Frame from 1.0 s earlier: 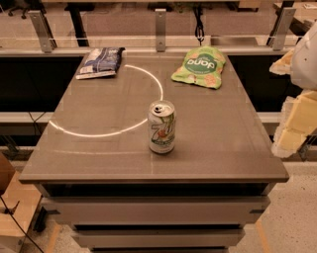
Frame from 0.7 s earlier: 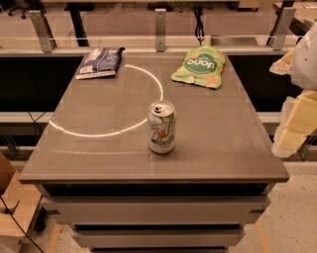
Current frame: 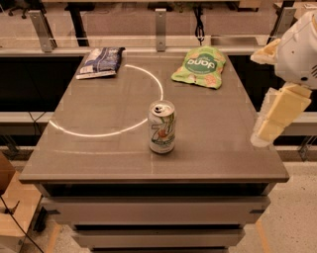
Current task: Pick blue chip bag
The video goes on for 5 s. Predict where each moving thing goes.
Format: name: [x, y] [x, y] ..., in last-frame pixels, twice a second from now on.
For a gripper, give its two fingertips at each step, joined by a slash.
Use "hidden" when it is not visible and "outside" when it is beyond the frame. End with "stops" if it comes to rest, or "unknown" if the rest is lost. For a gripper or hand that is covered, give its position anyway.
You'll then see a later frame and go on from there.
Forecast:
robot gripper: [257, 142]/[252, 58] [235, 122]/[234, 43] [224, 113]/[226, 37] [214, 107]/[220, 35] [189, 92]/[203, 28] [164, 76]/[186, 22] [133, 73]/[161, 28] [129, 74]/[157, 30] [117, 73]/[148, 34] [107, 75]/[137, 41] [99, 77]/[124, 50]

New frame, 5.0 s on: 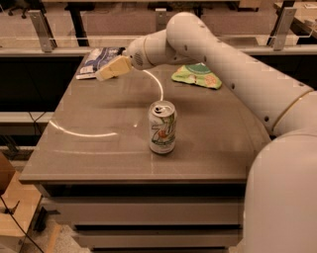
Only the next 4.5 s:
blue chip bag: [101, 63] [101, 63] [101, 63] [101, 63] [101, 63] [99, 63] [97, 63] [96, 62] [96, 59] [94, 48]
robot gripper: [99, 77]/[124, 50] [91, 77]/[119, 49] [91, 78]/[119, 50] [87, 82]/[116, 53] [85, 83]/[113, 54] [88, 79]/[109, 58] [92, 75]/[105, 61] [95, 69]/[103, 61] [98, 59]/[105, 54] [97, 47]/[104, 42]

